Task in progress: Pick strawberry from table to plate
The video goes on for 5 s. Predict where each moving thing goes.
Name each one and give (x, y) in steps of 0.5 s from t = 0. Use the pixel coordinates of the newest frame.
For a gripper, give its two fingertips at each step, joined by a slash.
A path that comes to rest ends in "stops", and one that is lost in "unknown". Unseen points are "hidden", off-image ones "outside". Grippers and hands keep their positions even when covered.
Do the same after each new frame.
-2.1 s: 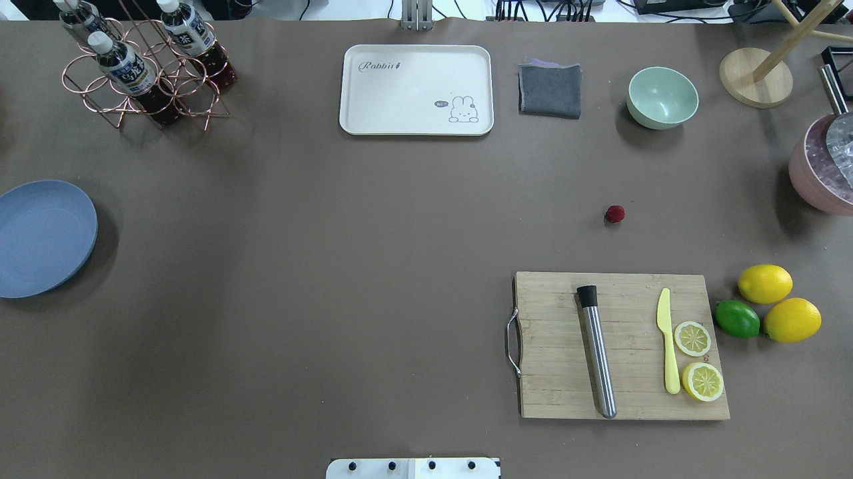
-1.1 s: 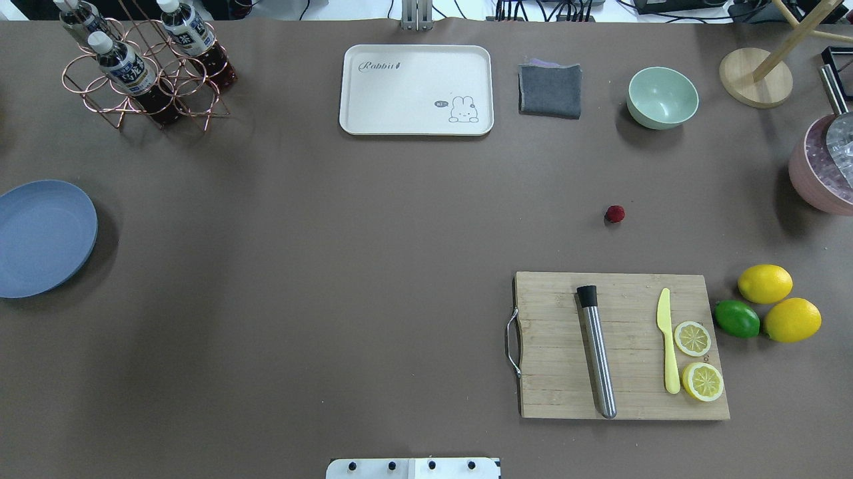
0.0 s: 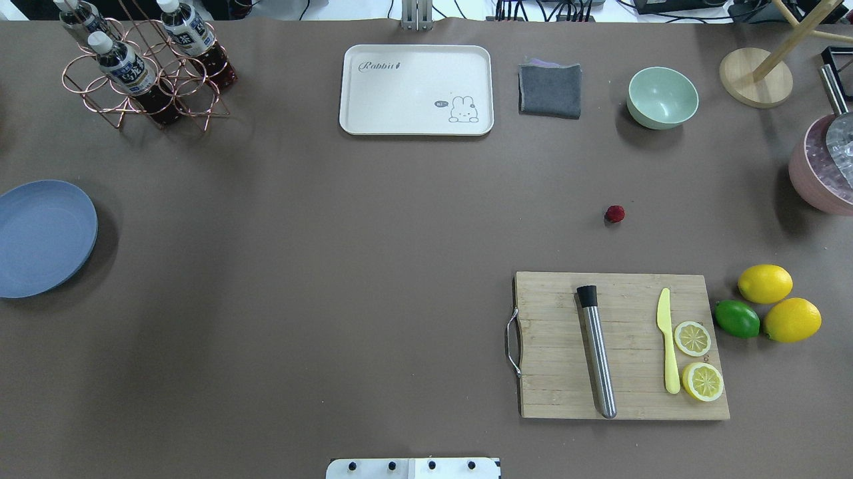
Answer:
blue round plate: (29, 239) (29, 239) (29, 239) (29, 239) (29, 239) (29, 239) (29, 239) (29, 239) (31, 240) (35, 241) (47, 241)
robot's left gripper: outside outside outside outside outside outside outside outside/(0, 222) outside/(6, 230) outside/(4, 230) (0, 226)/(3, 226)
robot's right gripper: outside outside outside outside outside (846, 143)/outside (803, 141)/outside (792, 140)/(846, 146) (769, 144)/(822, 149) (732, 161)/(783, 164) (704, 170)/(754, 173)

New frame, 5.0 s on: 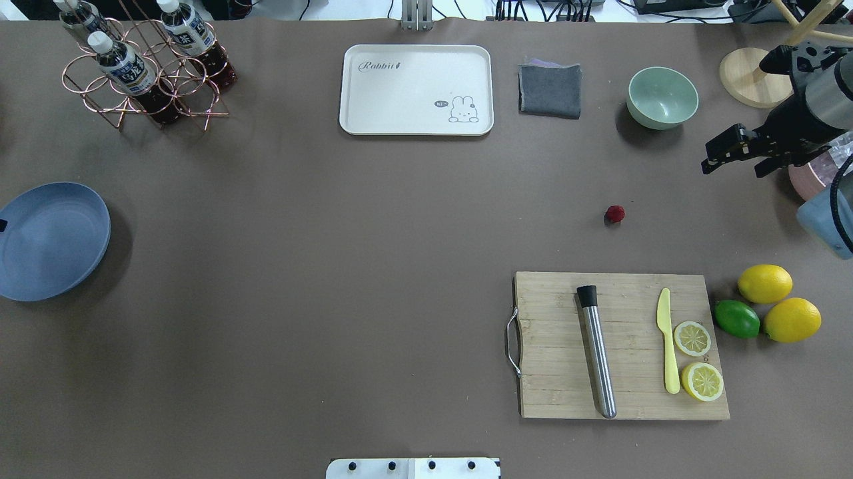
blue round plate: (44, 242) (91, 226) (162, 192) (294, 216) (407, 245) (428, 277) stops
small red strawberry: (614, 214) (614, 214) (614, 214) (614, 214) (614, 214) (614, 214) (614, 214) (614, 214) (609, 214) (590, 200) (527, 227)
robot's left gripper: outside/(2, 227) (30, 218)/(32, 218) (104, 196)/(105, 196) (236, 227)/(238, 226) (346, 259)/(348, 258) (364, 284)/(367, 283) (340, 280)/(381, 267) (331, 271)/(376, 256) (323, 269)/(369, 253) (301, 253)/(346, 236) (233, 206)/(281, 206)
robot's right gripper: (705, 170)/(755, 172) (696, 172)/(745, 174) (678, 171)/(727, 171) (642, 160)/(690, 159) (609, 161)/(654, 163) (592, 178)/(637, 181) (588, 198)/(634, 200) (592, 208)/(635, 210) (599, 214)/(614, 214) (579, 199)/(596, 200) (515, 226)/(533, 226)

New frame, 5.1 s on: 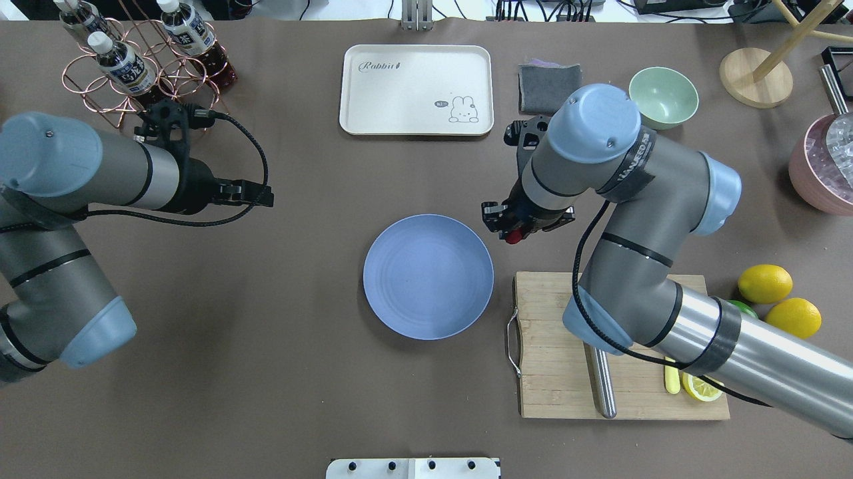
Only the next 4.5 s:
small red strawberry: (513, 234) (473, 270) (446, 285) (439, 287) (433, 288) stops
robot's left gripper: (222, 197)/(269, 200) (161, 157)/(209, 164) (119, 155)/(168, 159) (69, 170)/(118, 175) (32, 179)/(81, 190) outside/(45, 189) outside outside outside outside
robot's right gripper: (503, 235)/(520, 234) (461, 272)/(479, 271) (437, 285)/(454, 285) (428, 288)/(445, 288) (407, 284)/(443, 285) (427, 244)/(478, 249) (564, 197)/(617, 195) (732, 180)/(787, 174) outside outside

